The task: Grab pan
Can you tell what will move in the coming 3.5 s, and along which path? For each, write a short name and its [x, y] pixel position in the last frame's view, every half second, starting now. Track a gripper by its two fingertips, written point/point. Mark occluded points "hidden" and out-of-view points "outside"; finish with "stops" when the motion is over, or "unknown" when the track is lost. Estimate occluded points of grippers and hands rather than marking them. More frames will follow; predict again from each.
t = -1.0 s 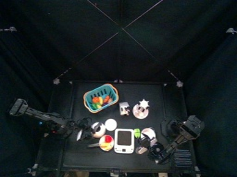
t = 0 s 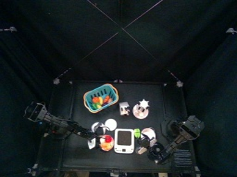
white pot: [98, 130] [102, 126] [102, 126] [102, 126] [103, 126] stops
round white lid: [111, 125] [115, 123] [115, 123] [115, 123] [116, 123] stops
robot's left gripper: [100, 142]/[100, 149] [99, 136]/[101, 143] [99, 136]/[101, 143] [99, 137]/[101, 142] [100, 137]/[101, 141] [100, 138]/[101, 140] stops

